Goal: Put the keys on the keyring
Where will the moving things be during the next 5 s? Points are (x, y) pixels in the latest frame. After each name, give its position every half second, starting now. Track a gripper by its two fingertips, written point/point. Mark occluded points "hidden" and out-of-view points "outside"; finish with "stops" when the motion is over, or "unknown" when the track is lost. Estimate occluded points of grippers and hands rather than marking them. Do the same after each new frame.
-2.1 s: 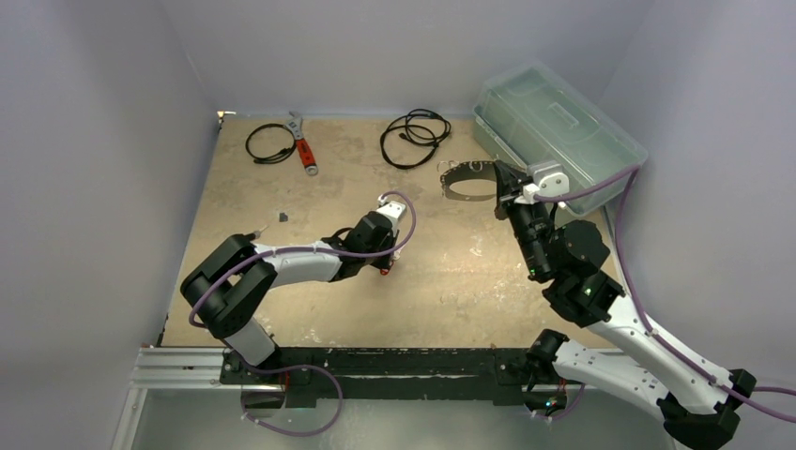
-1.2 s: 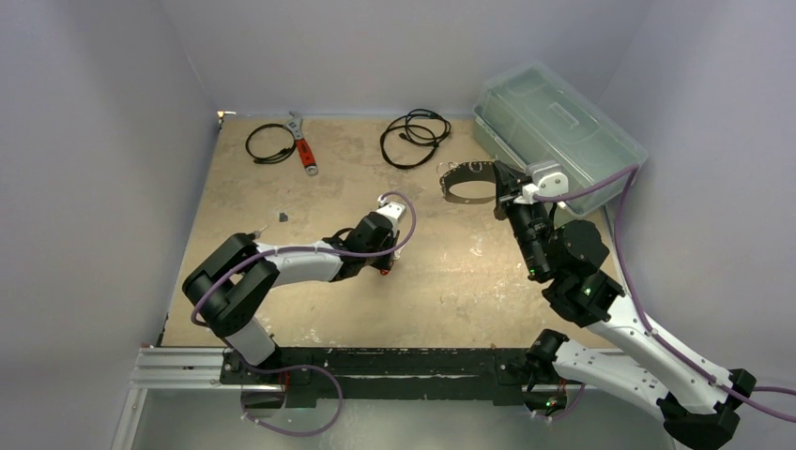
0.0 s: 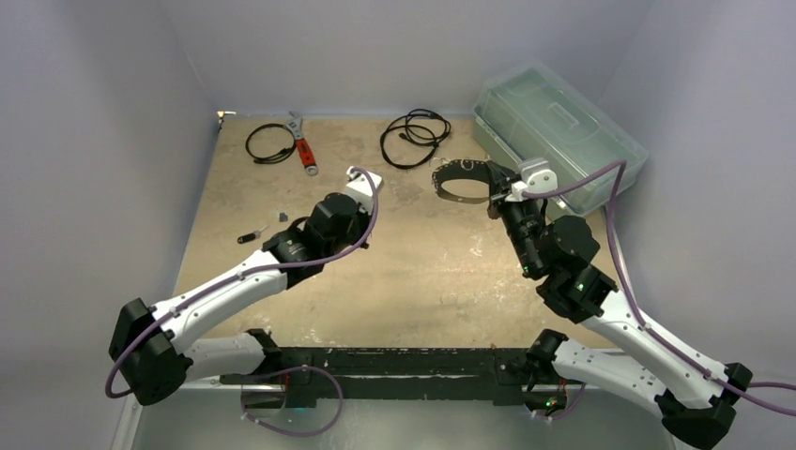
metal keyring plate with small rings: (464, 180) (447, 186) (418, 204) (404, 237) (400, 249) (400, 256) (398, 256) (397, 257) (394, 261) stops
red-headed key: hidden hidden hidden (350, 194) (366, 210) (385, 228) (390, 230) (390, 232) (388, 243) stops
robot's left gripper: (369, 219)/(370, 220) (336, 208)/(338, 209) (337, 194)/(339, 195) (343, 182)/(345, 183) (367, 199)/(368, 201) (387, 223)/(388, 225) (387, 218)/(388, 220) (385, 221)/(386, 223) (385, 233)/(386, 236) (386, 237)/(387, 240) (389, 242)/(389, 244)
robot's right gripper: (488, 160)/(488, 160) (468, 167)/(468, 167) (435, 188)/(435, 188) (411, 215)/(411, 215) (406, 225)/(406, 225) (404, 234)/(404, 234) (404, 235)/(404, 235) (402, 234)/(402, 234) (398, 241)/(398, 241) stops

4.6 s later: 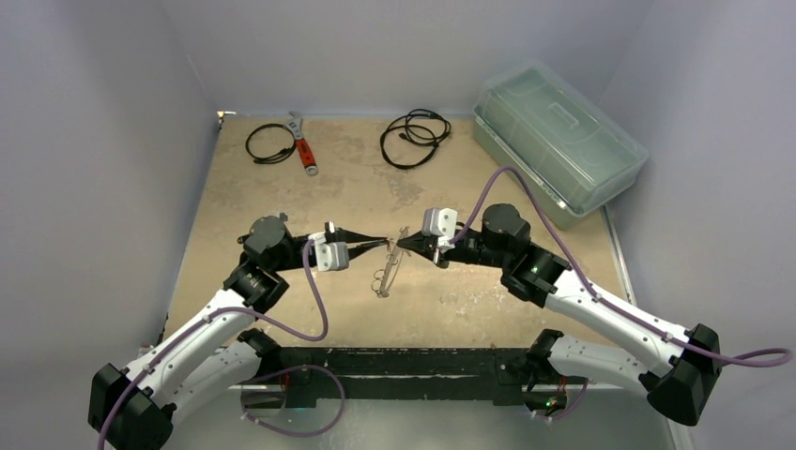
robot's left gripper: (387, 238)/(387, 241) (389, 243)/(390, 245) (390, 246)/(390, 248) (390, 248)/(390, 251) (390, 248)/(390, 250) (389, 246)/(390, 249) (389, 246)/(390, 249) (388, 231)/(391, 262) stops

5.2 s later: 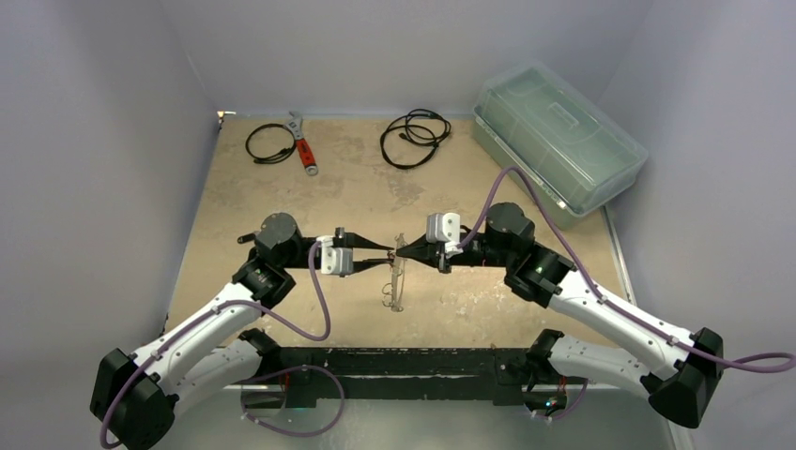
metal keyring plate with small rings: (398, 272) (403, 271) (397, 262) (394, 260) stops
red-headed key: (391, 259) (393, 261) (389, 254) (388, 252) (388, 253) (387, 254) (388, 249) (390, 240) stops
robot's left gripper: (395, 250)/(395, 260) (395, 252)/(395, 255) (391, 244)/(391, 247) (390, 242)/(390, 245) (390, 243)/(390, 246) (390, 244)/(390, 247) (388, 240)/(389, 250) (391, 229)/(392, 245) (393, 230)/(394, 244) (393, 229)/(394, 241) (389, 221)/(393, 242)
robot's right gripper: (396, 251)/(396, 251) (395, 252)/(395, 252) (395, 247)/(398, 226) (391, 245)/(393, 229) (389, 246)/(390, 237) (386, 245)/(386, 243) (385, 244)/(385, 243) (393, 231)/(393, 231) stops

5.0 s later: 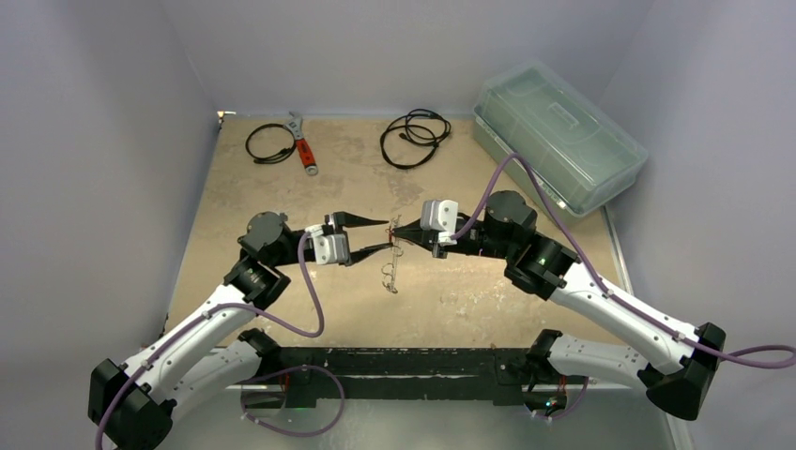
red-headed key: (391, 234) (387, 235) (388, 242) (386, 244) (382, 247) (381, 247) (381, 247) (381, 247) (381, 244) (381, 238) (382, 234)
robot's left gripper: (390, 222)/(393, 242) (391, 227)/(393, 240) (392, 233)/(393, 236) (389, 236)/(389, 239) (386, 238)/(386, 241) (385, 238)/(386, 241) (385, 239)/(385, 241) (384, 239)/(385, 242) (384, 239)/(384, 242) (382, 235)/(384, 242) (378, 227)/(381, 241)

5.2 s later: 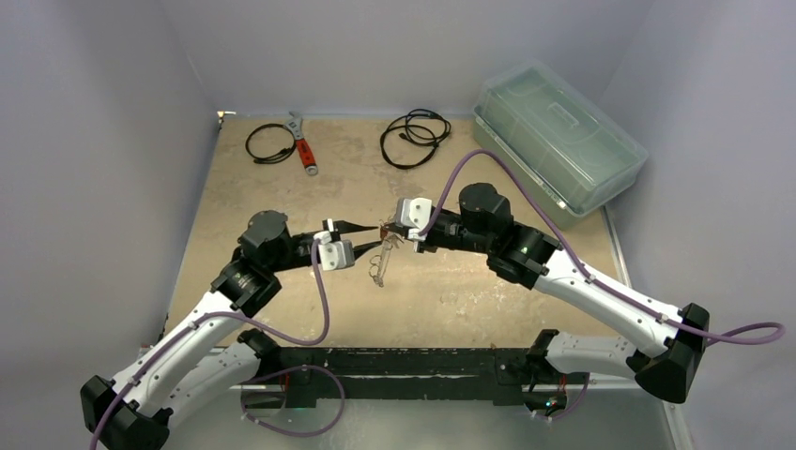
metal keyring plate with small rings: (384, 251) (387, 260) (387, 265) (387, 267) (387, 267) (387, 265) stops
red-headed key: (383, 232) (384, 243) (384, 249) (382, 254) (381, 254) (382, 249) (381, 243) stops
robot's left gripper: (379, 228)/(381, 241) (373, 227)/(376, 244) (381, 244)/(381, 260) (382, 249)/(382, 255) (382, 251)/(382, 253) (381, 243)/(381, 257) (380, 229)/(383, 242) (386, 236)/(388, 248) (388, 236)/(389, 244) stops
robot's right gripper: (388, 225)/(388, 225) (387, 234)/(387, 234) (387, 244)/(387, 244) (386, 247)/(386, 247) (385, 246)/(385, 246) (383, 242)/(383, 242) stops

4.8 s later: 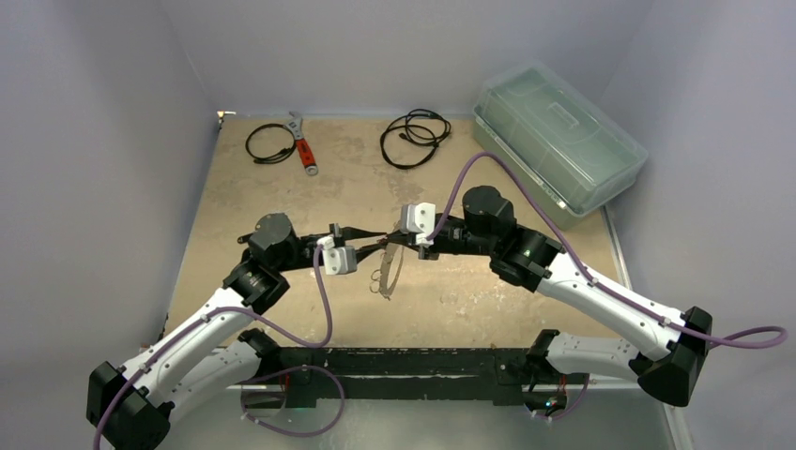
robot's left gripper: (388, 234)/(389, 243) (388, 237)/(388, 240) (380, 234)/(380, 237) (379, 236)/(380, 239) (379, 235)/(380, 238) (379, 235)/(379, 238) (378, 234)/(379, 237) (378, 234)/(378, 237) (375, 231)/(376, 235) (372, 218)/(376, 229) (378, 222)/(380, 232)
robot's right gripper: (385, 237)/(385, 237) (385, 238)/(385, 238) (396, 233)/(400, 212) (384, 235)/(385, 217) (379, 241)/(379, 226) (376, 237)/(377, 226) (377, 237)/(377, 228) (377, 234)/(377, 232) (375, 231)/(375, 231) (386, 222)/(386, 222) (385, 221)/(385, 221)

